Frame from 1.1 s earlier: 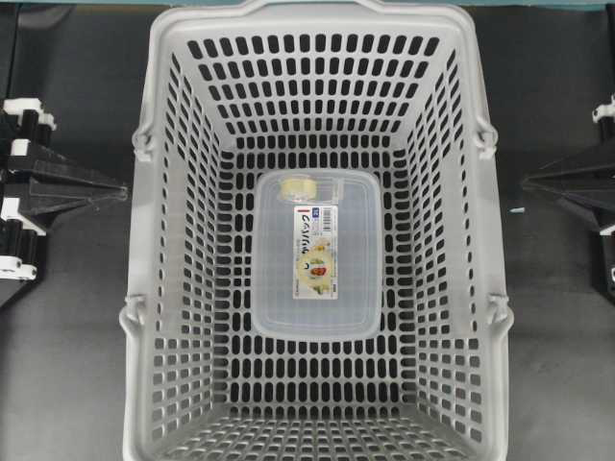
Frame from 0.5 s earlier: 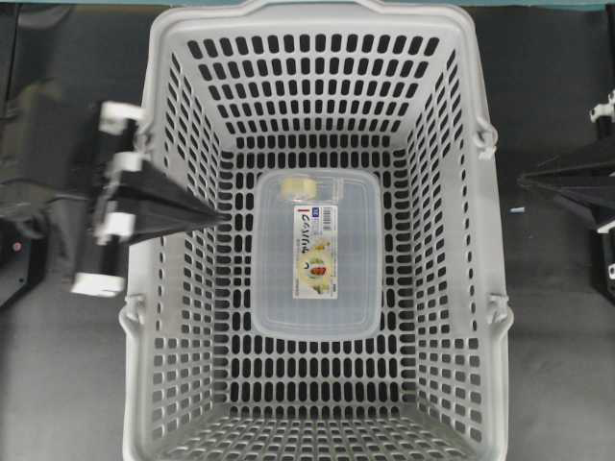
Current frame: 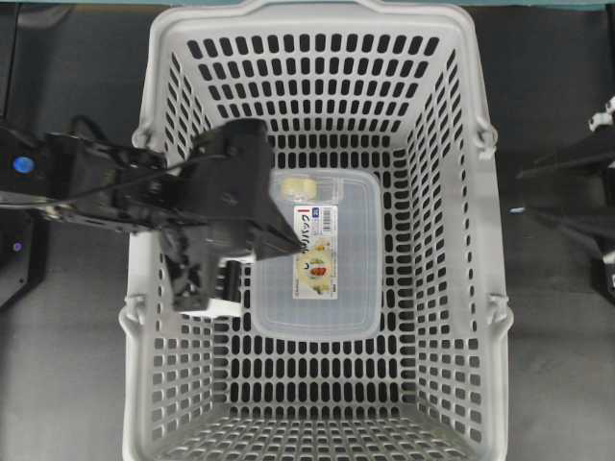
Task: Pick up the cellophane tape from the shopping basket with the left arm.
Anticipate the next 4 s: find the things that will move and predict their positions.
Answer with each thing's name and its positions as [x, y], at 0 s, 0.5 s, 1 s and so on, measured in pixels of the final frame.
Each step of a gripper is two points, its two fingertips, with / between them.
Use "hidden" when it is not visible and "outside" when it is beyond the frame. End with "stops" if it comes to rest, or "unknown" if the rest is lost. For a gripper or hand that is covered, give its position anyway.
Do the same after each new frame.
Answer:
robot's left gripper: [301, 243]/[300, 250] [317, 228]/[312, 284] [329, 237]/[324, 304] [320, 233]/[316, 298] [323, 248]/[320, 287] [324, 229]/[321, 275] [320, 226]/[317, 274] stops
robot's right gripper: [549, 209]/[544, 151] [563, 233]/[551, 146] [564, 238]/[550, 151] [565, 243]/[551, 155] [567, 248]/[551, 160] [567, 249]/[551, 161] [568, 249]/[551, 162] [569, 253]/[552, 165] [570, 256]/[552, 168]

